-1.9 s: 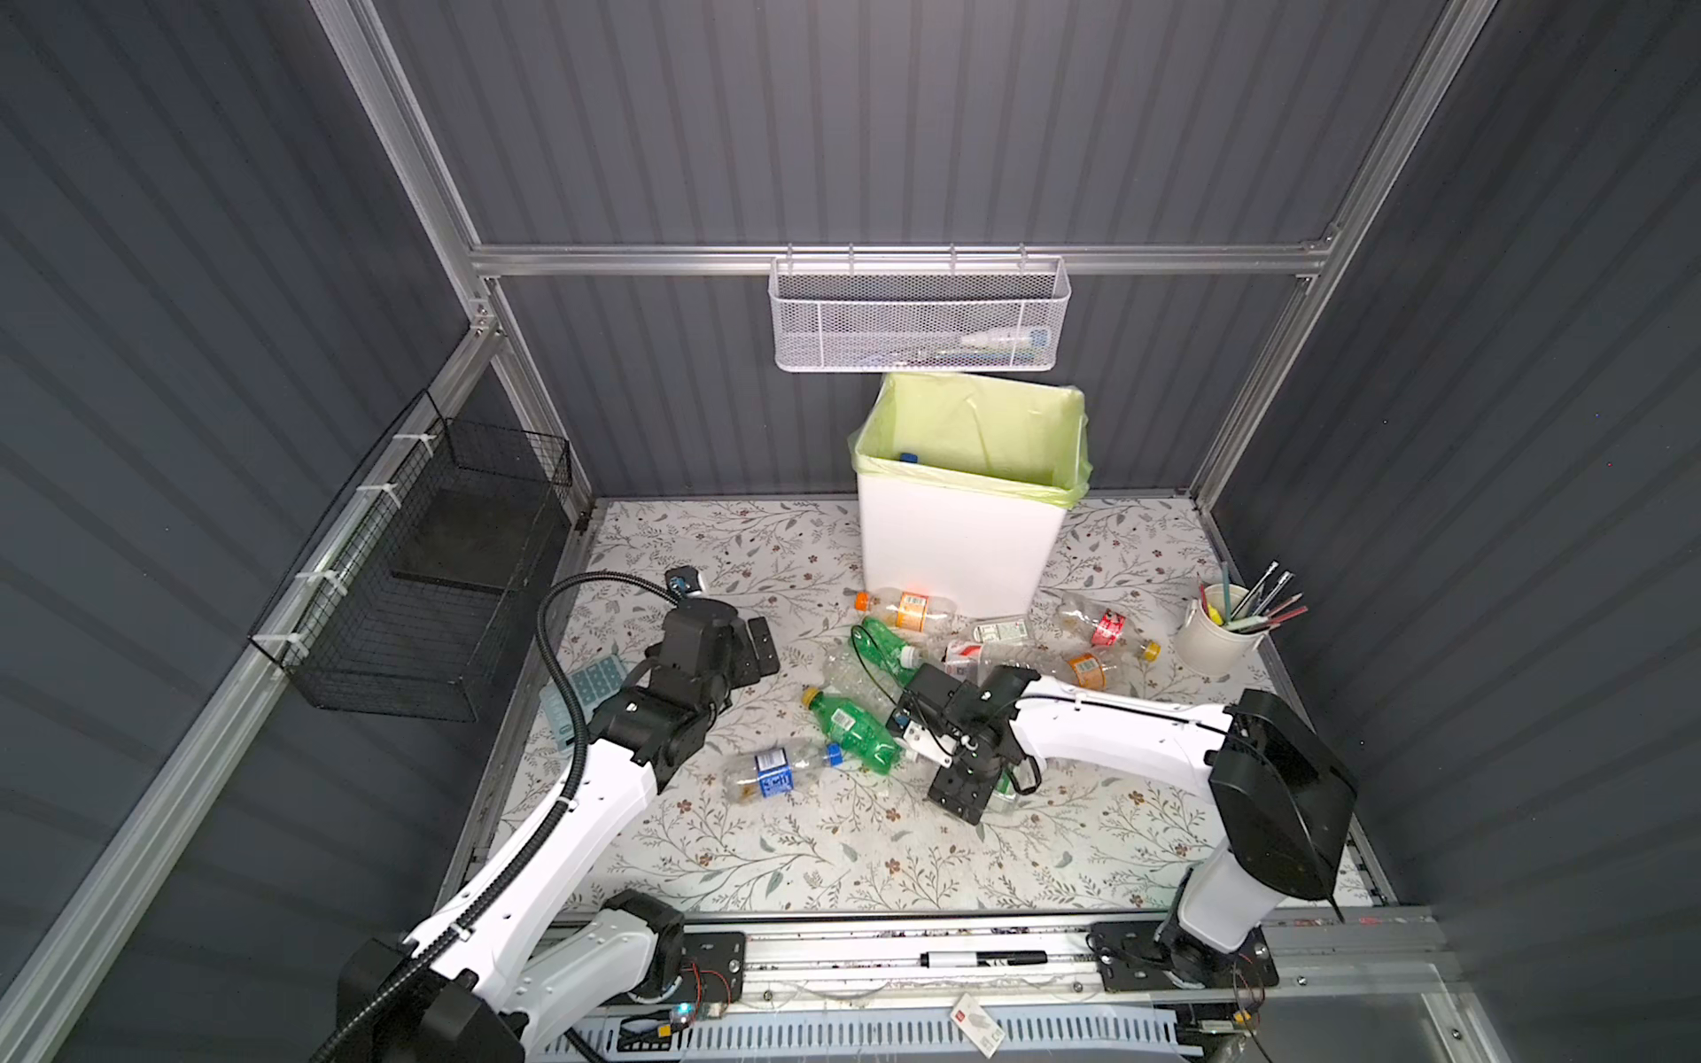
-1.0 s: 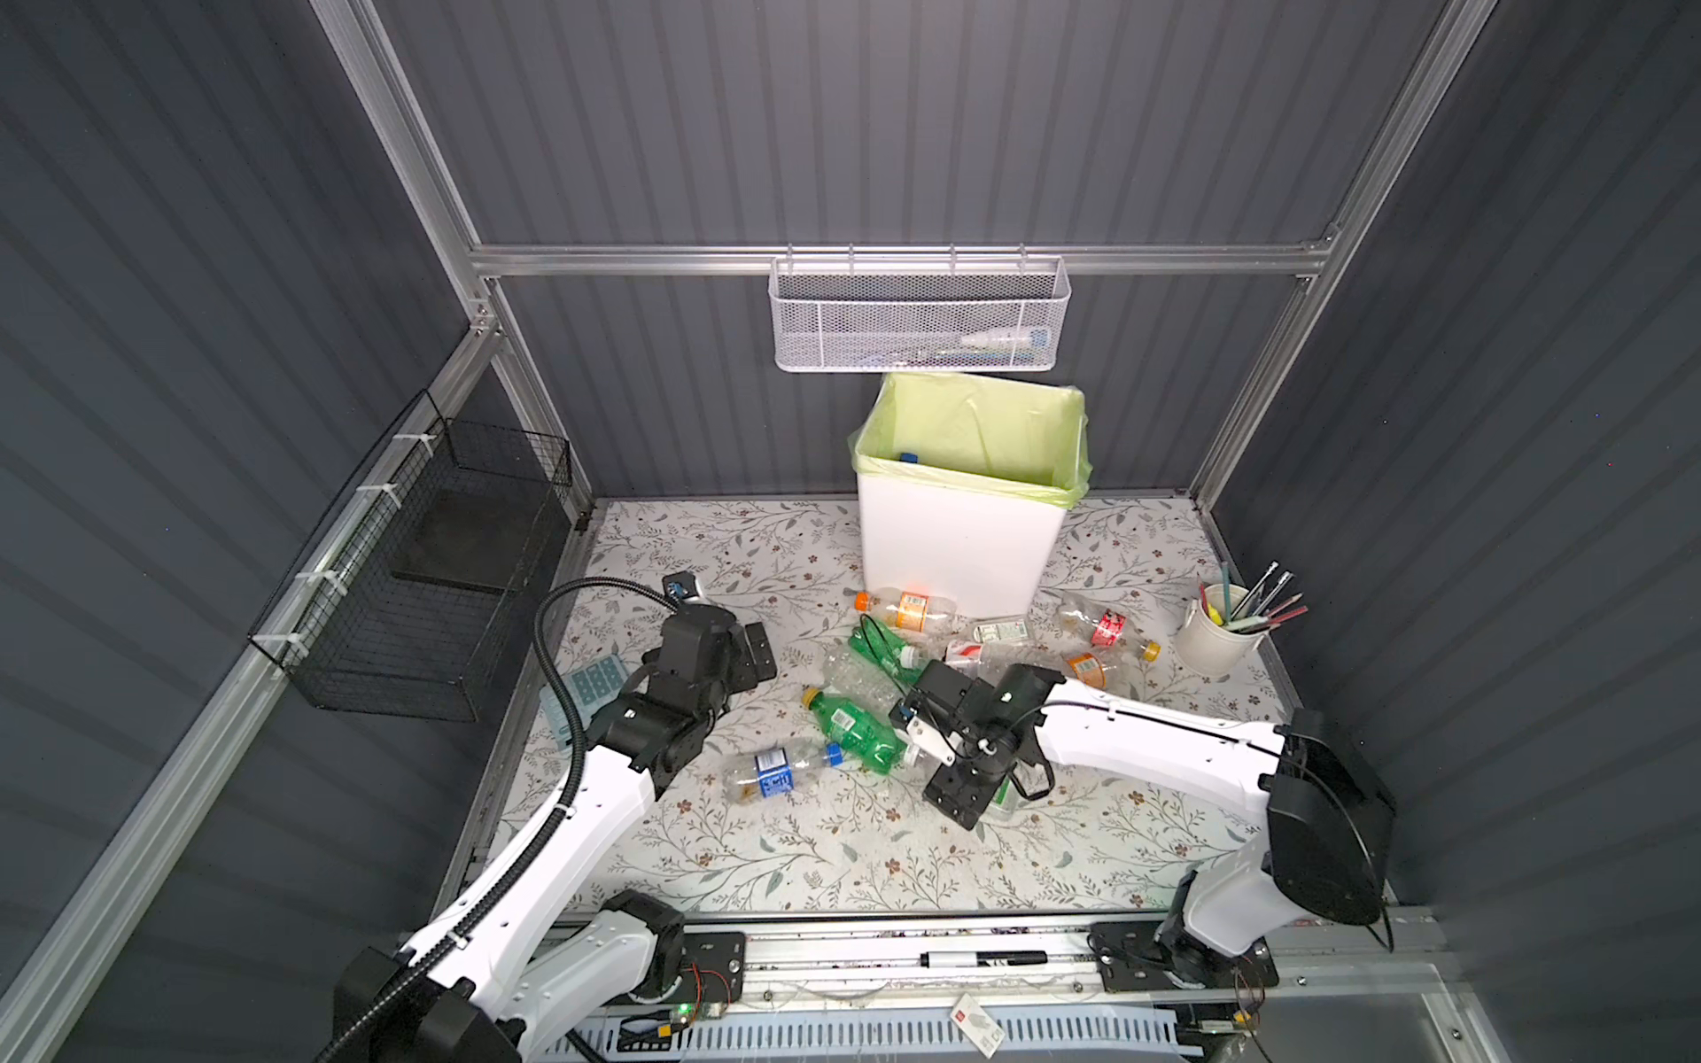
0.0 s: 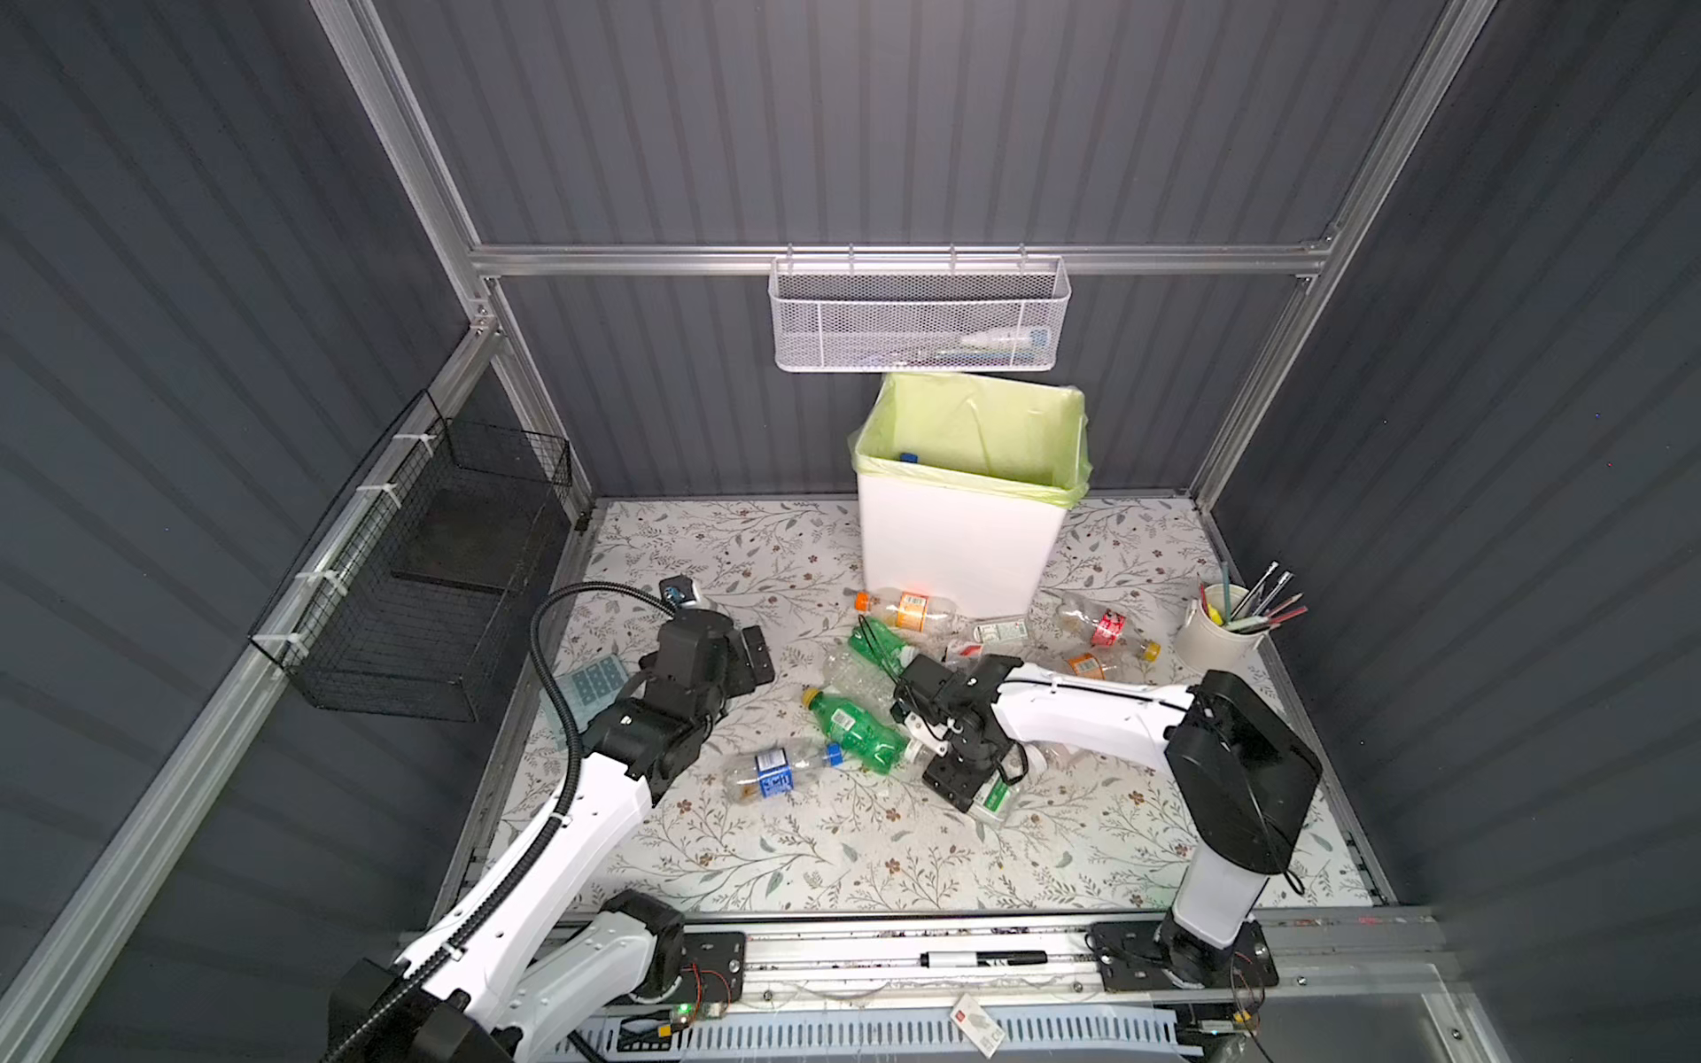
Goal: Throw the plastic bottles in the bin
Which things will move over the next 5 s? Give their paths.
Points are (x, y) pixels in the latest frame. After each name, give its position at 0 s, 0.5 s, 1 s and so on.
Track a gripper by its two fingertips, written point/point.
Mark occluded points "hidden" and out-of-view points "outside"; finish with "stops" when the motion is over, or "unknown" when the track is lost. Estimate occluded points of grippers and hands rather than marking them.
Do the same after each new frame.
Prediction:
clear bottle with green label: (1002, 784) (997, 762) (1105, 490) hidden hidden hidden hidden hidden hidden hidden hidden
robot's right gripper: (947, 795)/(974, 758) (944, 766)/(970, 733) (1044, 501)/(1101, 472) (991, 355)/(1048, 335) (1075, 432)/(1161, 426) (1114, 605)/(1180, 636) (1097, 692)/(1149, 740) (1073, 704)/(1121, 750) (1072, 706)/(1113, 742) (1088, 718)/(1125, 750) (1092, 721)/(1138, 761)

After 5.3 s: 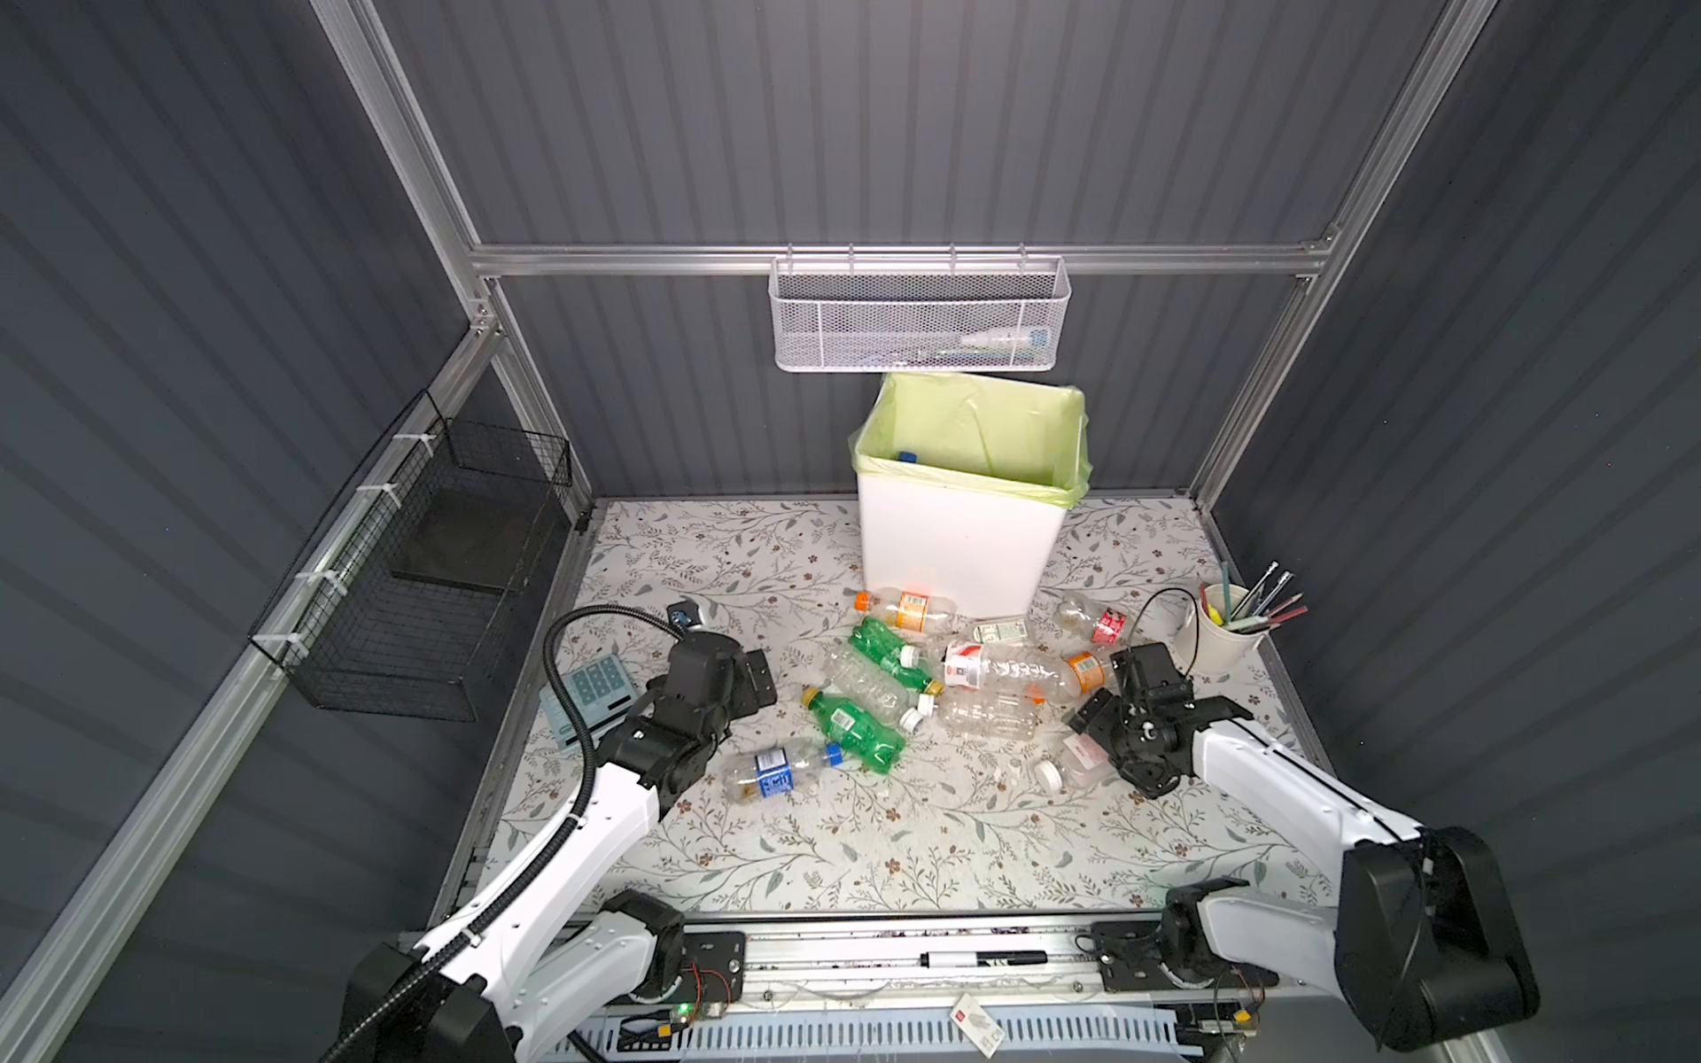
clear bottle with pink label: (1084, 755) (1095, 757) (1167, 613) (1252, 367) hidden hidden hidden hidden hidden hidden hidden
clear bottle with orange cap: (1084, 672) (1084, 672) (1084, 672) (1084, 672) (1084, 672) (1084, 672) (1084, 672) (1087, 679) (1098, 691) (1124, 687) (1283, 494)
robot's right gripper: (1085, 720)/(1132, 764) (1087, 723)/(1121, 753) (1184, 559)/(1225, 584) (1154, 305)/(1188, 331) (1072, 410)/(1124, 439) (1108, 562)/(1160, 598) (1085, 633)/(1124, 677) (1075, 651)/(1109, 697) (1082, 667)/(1109, 703) (1096, 665)/(1117, 688) (1268, 484)/(1294, 507)

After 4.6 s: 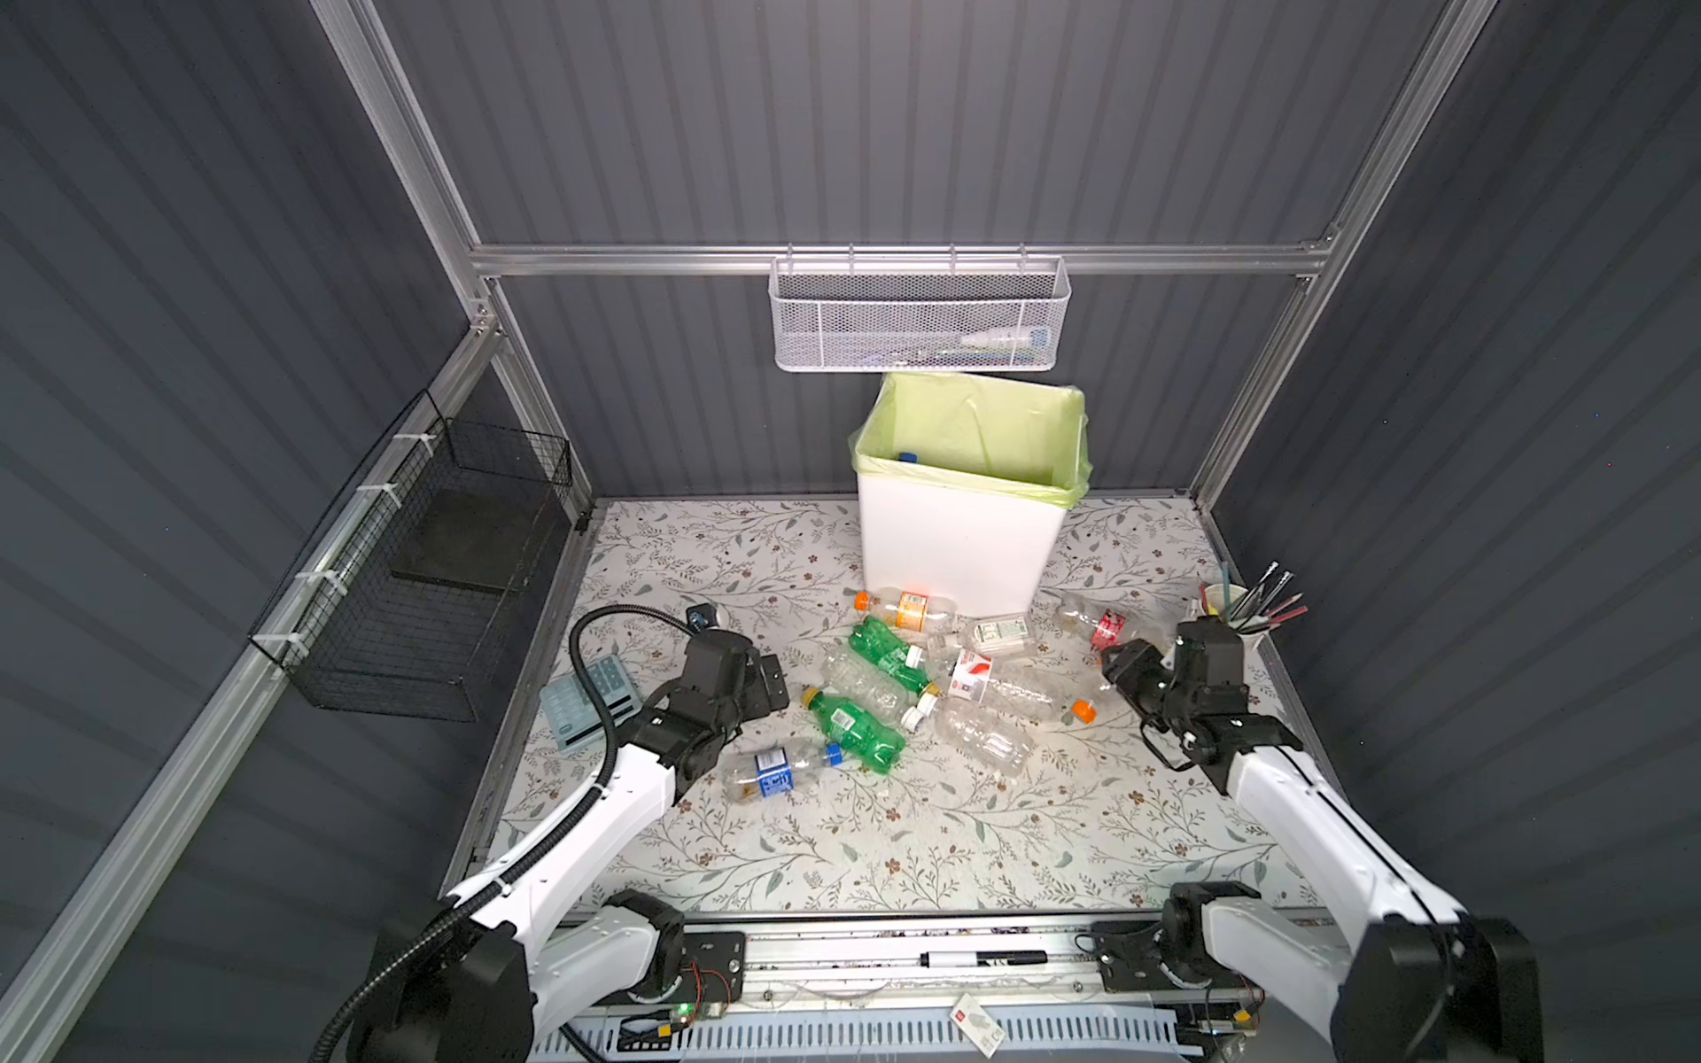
clear bottle with orange cap: (1130, 686) (1321, 446) (965, 446) hidden hidden hidden hidden hidden hidden hidden hidden
red-label bottle with yellow cap: (1103, 627) (1103, 627) (1103, 627) (1103, 627) (1103, 627) (1103, 627) (1101, 629) (1114, 613) (1228, 490) hidden hidden
robot's right gripper: (1110, 650)/(1131, 672) (1293, 430)/(1317, 454) (1024, 379)/(1071, 408) (1130, 432)/(1195, 456) (1093, 563)/(1158, 551) (1076, 619)/(1130, 594) (1077, 635)/(1123, 608) (1091, 625)/(1122, 610) (1200, 478)/(1245, 485) (1205, 315)/(1234, 333) (1056, 403)/(1114, 421)

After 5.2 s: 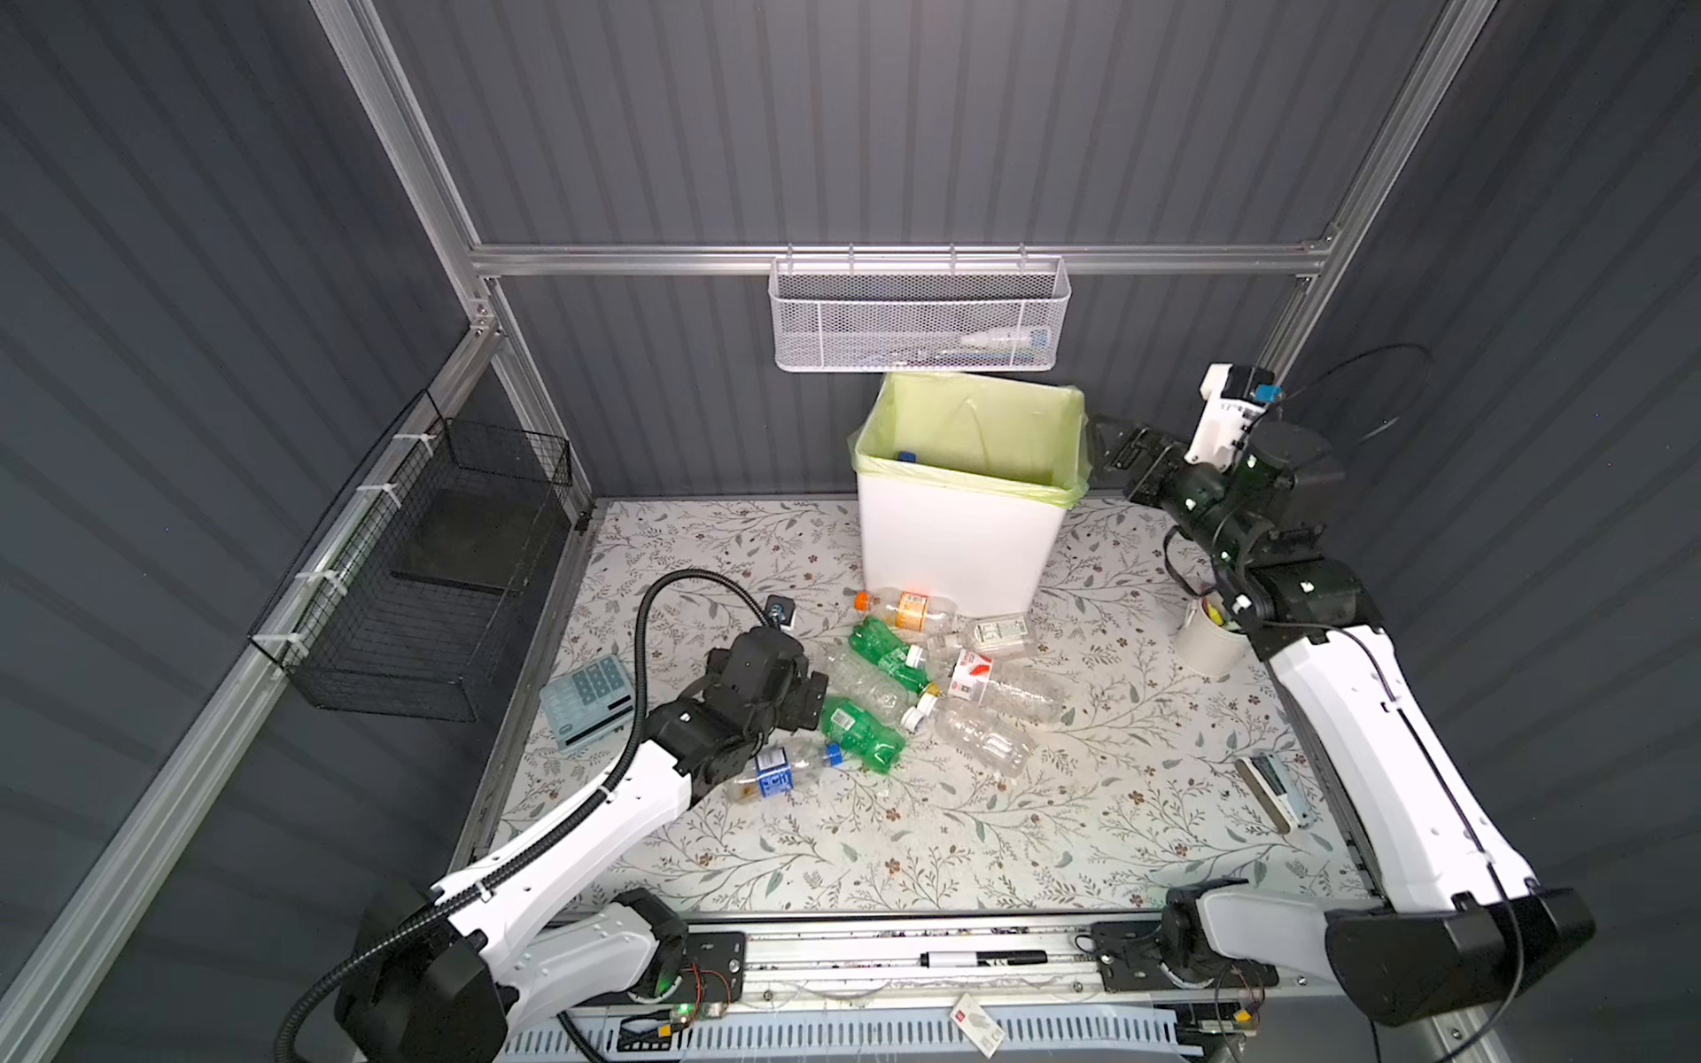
clear bottle with blue label: (781, 768) (781, 768) (781, 768) (783, 770) (773, 688) (763, 553) (916, 386) hidden hidden hidden hidden
robot's left gripper: (743, 658)/(811, 676) (759, 689)/(802, 744) (776, 744)/(801, 795) (777, 757)/(791, 787) (780, 714)/(799, 741) (726, 539)/(773, 557) (943, 344)/(1010, 374) (907, 391)/(984, 412) (860, 471)/(934, 485) (746, 583)/(814, 571) (710, 649)/(776, 628)
robot's right gripper: (1092, 423)/(1154, 438) (1140, 513)/(1198, 540) (1147, 525)/(1204, 553) (1156, 535)/(1212, 566) (1153, 542)/(1208, 573) (1157, 565)/(1211, 598) (1164, 565)/(1218, 598) (1160, 592)/(1219, 621) (1126, 614)/(1189, 636) (1037, 660)/(1100, 642) (1017, 694)/(1063, 659)

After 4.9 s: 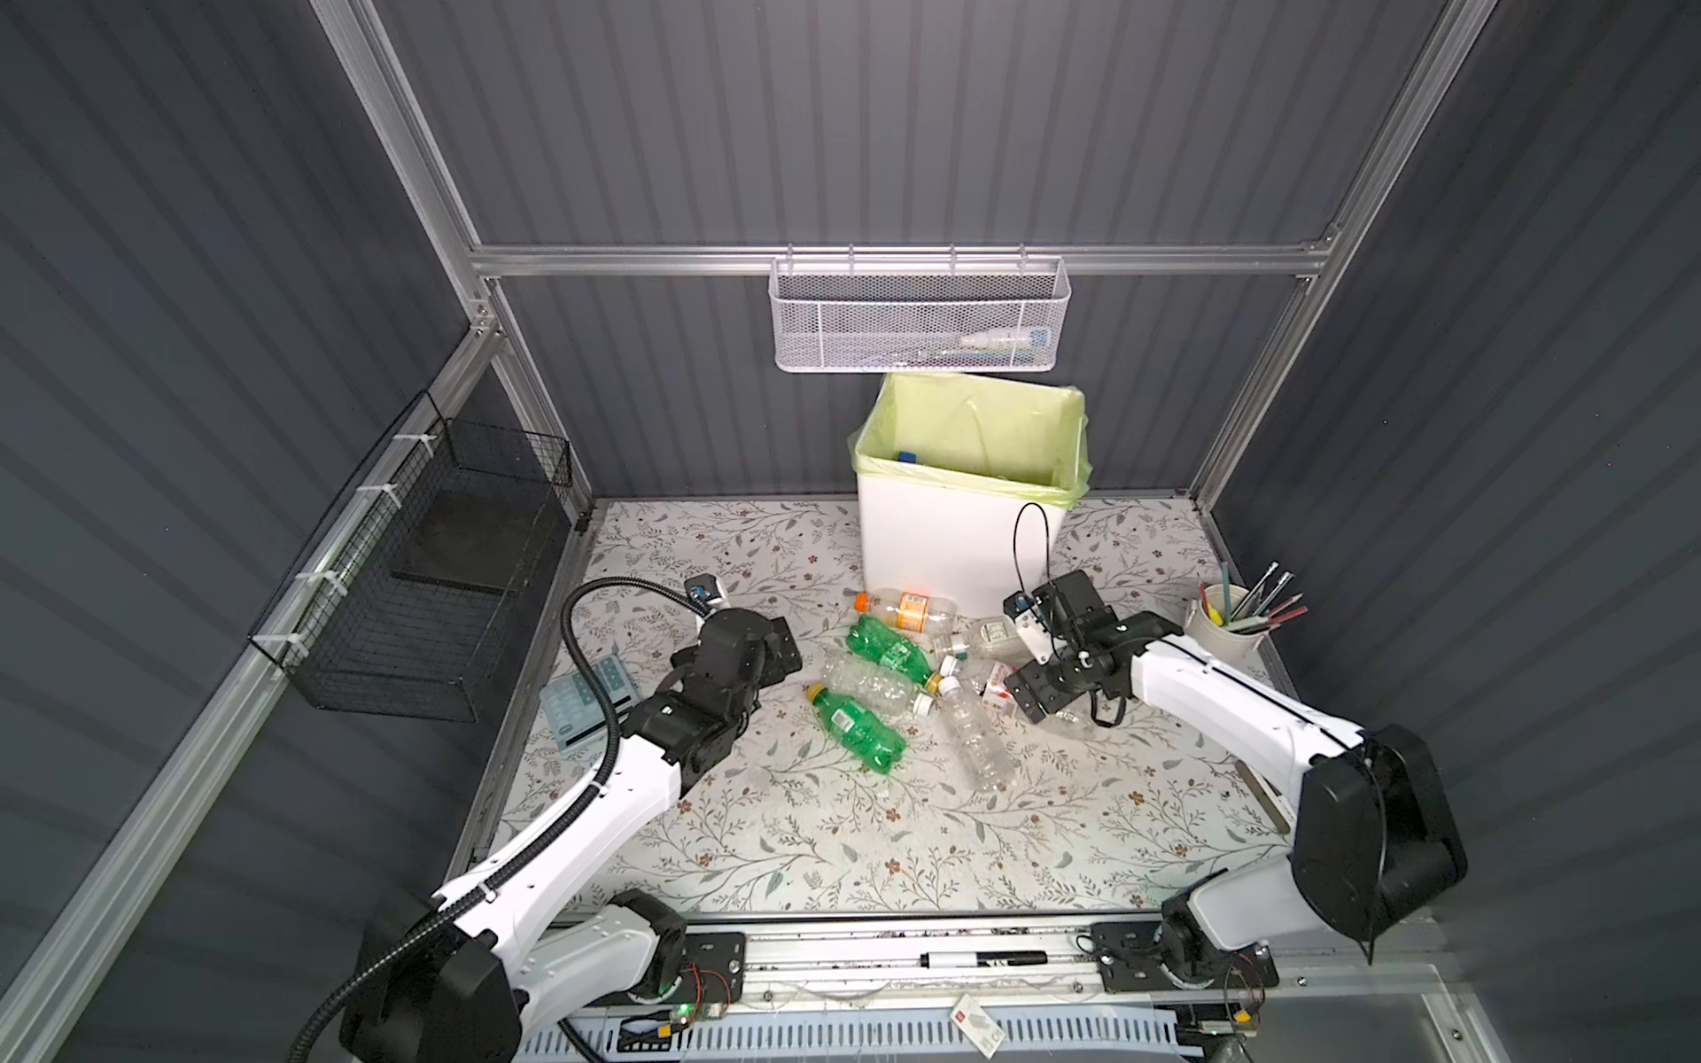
clear bottle with red-and-white label: (1026, 691) (1026, 691) (1024, 691) (1028, 668) (1169, 507) (1092, 457) (980, 447) stops
clear bottle with white cap: (978, 736) (978, 736) (978, 736) (978, 736) (978, 736) (978, 736) (978, 736) (978, 736) (978, 736) (976, 736) (1009, 678)
robot's left gripper: (713, 644)/(779, 623) (709, 658)/(775, 636) (706, 660)/(772, 638) (707, 660)/(772, 639) (708, 664)/(773, 642) (723, 669)/(786, 646) (730, 673)/(791, 649) (737, 682)/(796, 655) (735, 694)/(793, 665) stops
robot's right gripper: (1019, 693)/(1069, 659) (1007, 711)/(1044, 676) (1009, 712)/(1036, 683) (1009, 691)/(1034, 666) (1109, 537)/(1152, 521) (1128, 325)/(1174, 324) (1051, 396)/(1121, 396) (1029, 568)/(1094, 568) (961, 726)/(1023, 723) (946, 732)/(997, 725) (949, 733)/(984, 726)

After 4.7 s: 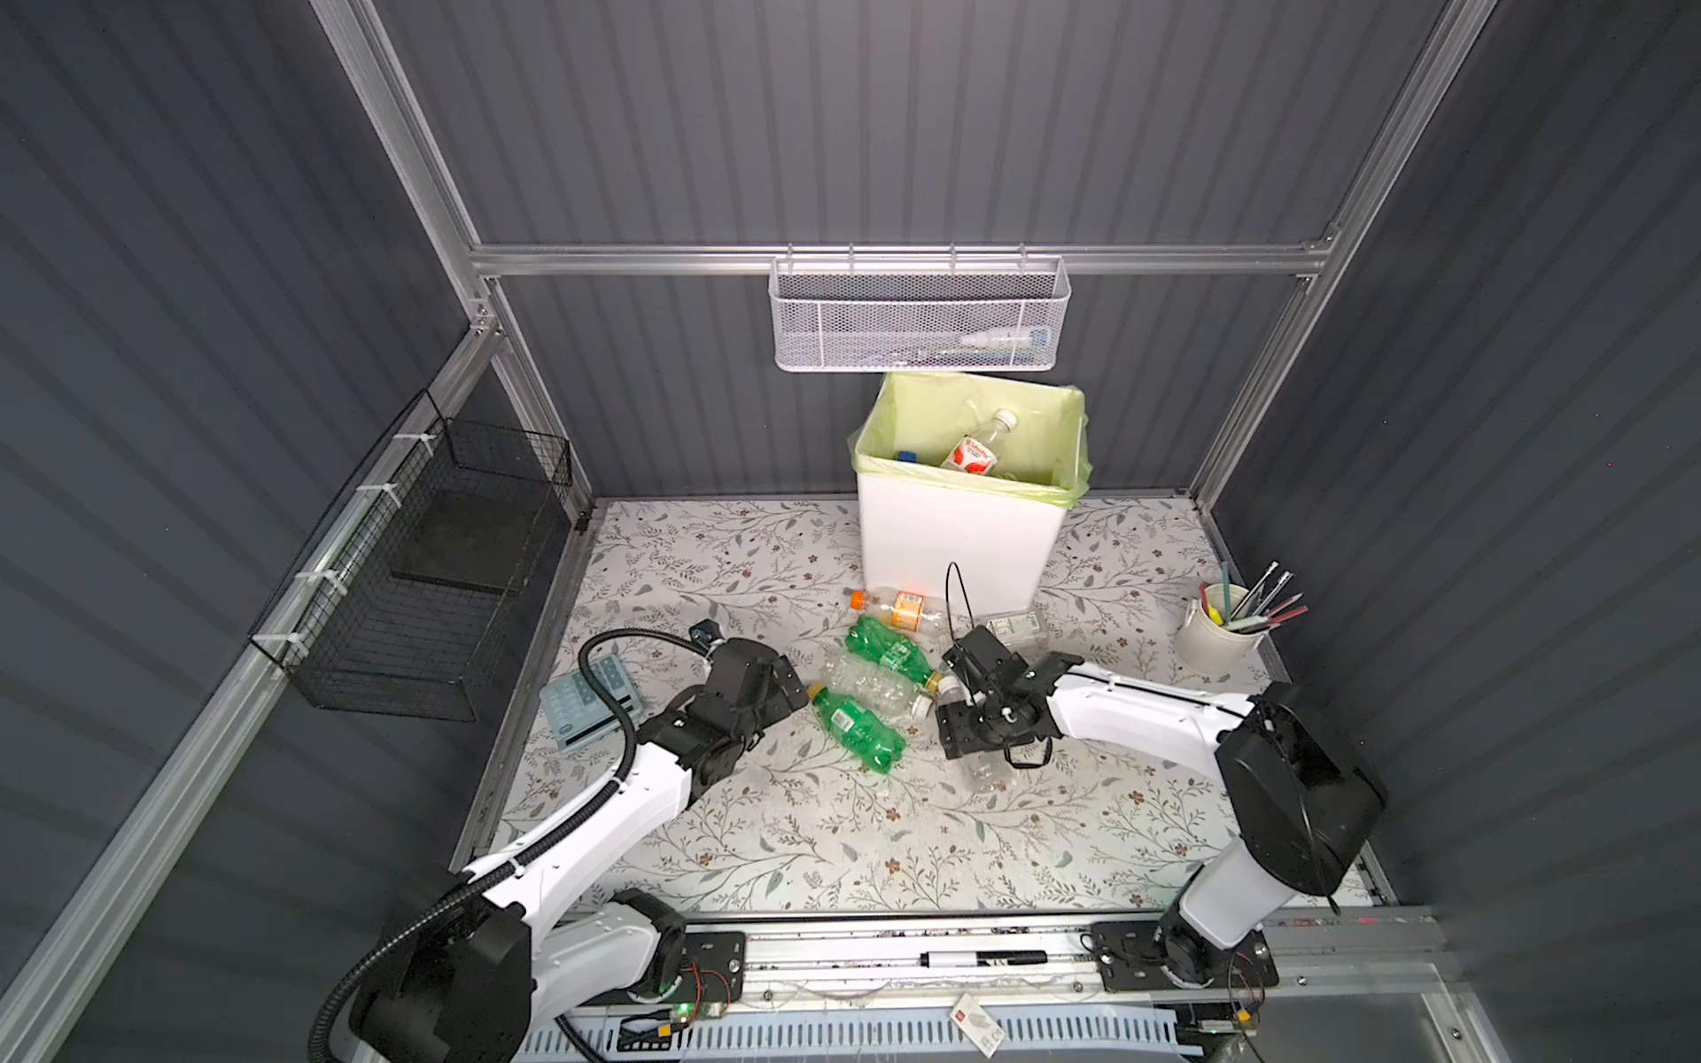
clear bottle with white cap: (975, 736) (1032, 640) (1100, 479) (1085, 369) (954, 457) hidden hidden hidden hidden hidden hidden
green bottle with yellow cap: (856, 728) (856, 728) (856, 728) (856, 728) (856, 728) (857, 727) (858, 726) (850, 710) (808, 454) (973, 425) (965, 436)
robot's left gripper: (731, 699)/(789, 670) (731, 700)/(789, 671) (733, 701)/(791, 672) (757, 697)/(810, 666) (808, 733)/(858, 695) (829, 743)/(871, 701) (855, 734)/(881, 703) (846, 715)/(865, 691) (801, 471)/(833, 454) (921, 415)/(981, 400) (889, 404)/(952, 391)
robot's right gripper: (943, 736)/(988, 727) (956, 712)/(991, 706) (1178, 470)/(1229, 468) (985, 380)/(1046, 376) (1079, 402)/(1155, 408) (1103, 547)/(1173, 560) (1131, 611)/(1199, 634) (1134, 616)/(1200, 640) (1138, 613)/(1204, 638) (1138, 606)/(1203, 630) (1128, 611)/(1187, 640)

